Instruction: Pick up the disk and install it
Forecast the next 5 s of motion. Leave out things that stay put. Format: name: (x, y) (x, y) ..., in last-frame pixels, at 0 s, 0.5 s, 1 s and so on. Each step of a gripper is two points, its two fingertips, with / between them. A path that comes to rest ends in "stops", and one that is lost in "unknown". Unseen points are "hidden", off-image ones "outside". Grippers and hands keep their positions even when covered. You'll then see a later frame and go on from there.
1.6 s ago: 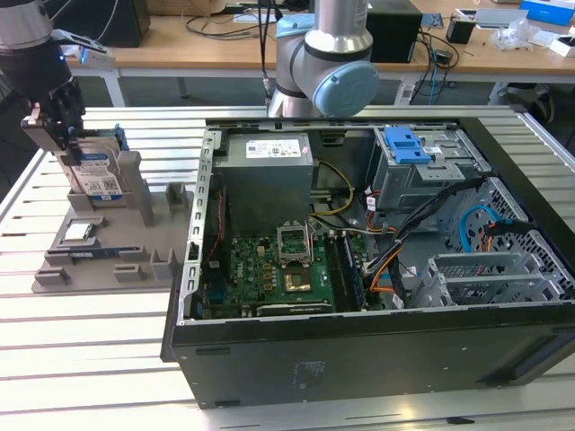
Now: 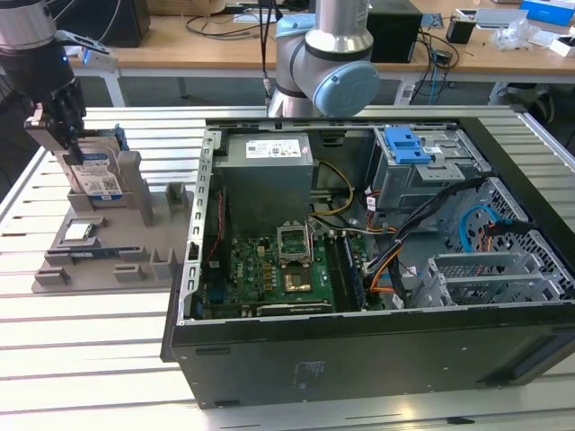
hard disk in blue caddy: (97, 170) (97, 169) (97, 169) (97, 169) (97, 169) (95, 163) (92, 157) (90, 150) (87, 144) (84, 136) (82, 128)
black two-finger gripper: (74, 165)/(78, 154) (75, 164)/(78, 155) (76, 163)/(78, 156) (76, 163)/(79, 156) (76, 163)/(79, 156) (74, 158)/(77, 150) (71, 152)/(74, 145) (67, 144)/(71, 137) (63, 136)/(66, 128) (59, 128)/(63, 121) (55, 120)/(59, 113)

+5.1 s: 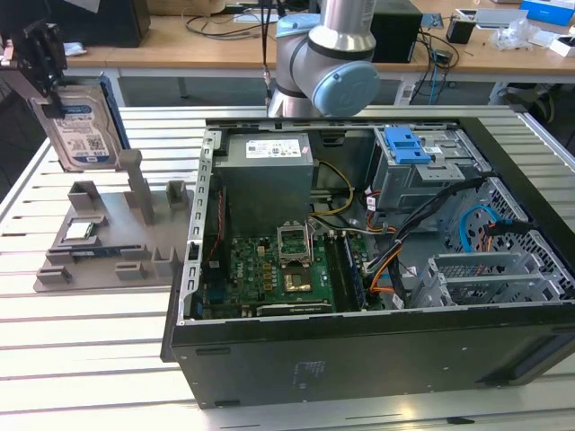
hard disk in blue caddy: (82, 127) (78, 118) (75, 109) (73, 102) (69, 95) (66, 87) (63, 79) (59, 68) (56, 57) (52, 47) (48, 35)
black two-finger gripper: (55, 119)/(58, 111) (51, 110)/(55, 102) (47, 101)/(51, 94) (44, 94)/(48, 87) (40, 85)/(44, 78) (36, 77)/(40, 70) (31, 67)/(36, 60) (25, 54)/(29, 47) (18, 40)/(23, 34) (14, 30)/(19, 23) (8, 16)/(13, 10)

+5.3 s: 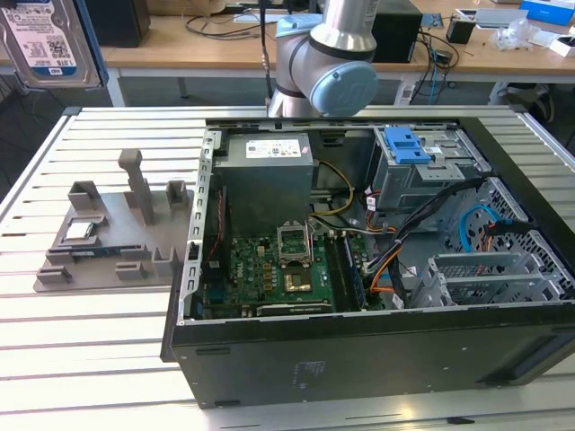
hard disk in blue caddy: (46, 28) (42, 19) (39, 11) (34, 1) hidden hidden hidden hidden hidden hidden hidden

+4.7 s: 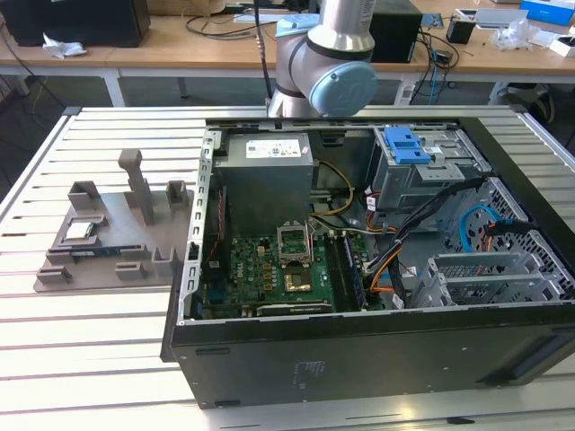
hard disk in blue caddy: hidden hidden hidden hidden hidden hidden hidden hidden hidden (215, 11) (239, 23)

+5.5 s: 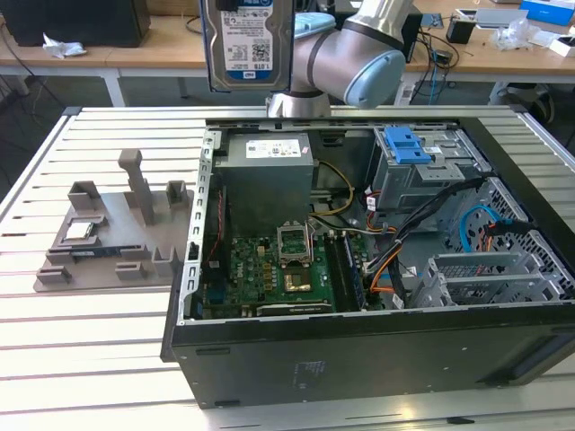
hard disk in blue caddy: (249, 32) (259, 45) (268, 53) (280, 61) (296, 70) (310, 76) (324, 81) (338, 87) (349, 93) (355, 101) (363, 110)
black two-finger gripper: (227, 11)/(228, 4) (237, 23)/(238, 16) (246, 33)/(247, 25) (259, 42)/(259, 34) (276, 53)/(276, 44) (291, 60)/(291, 51) (305, 67)/(305, 58) (319, 74)/(319, 64) (331, 81)/(330, 72) (337, 89)/(335, 79) (344, 98)/(342, 88)

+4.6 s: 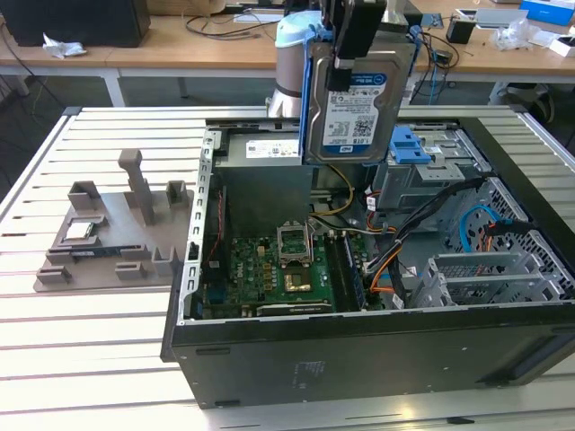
hard disk in blue caddy: (357, 102) (364, 111) (371, 120) (379, 129) (389, 139) (398, 148) (404, 156) (412, 164) (427, 180) (444, 191) (463, 194)
black two-finger gripper: (338, 91)/(336, 81) (345, 100)/(343, 90) (353, 110)/(351, 99) (361, 120)/(359, 109) (371, 130)/(368, 119) (380, 141)/(377, 128) (387, 149)/(384, 136) (395, 159)/(392, 145) (410, 176)/(406, 162) (429, 189)/(423, 174) (453, 193)/(446, 178)

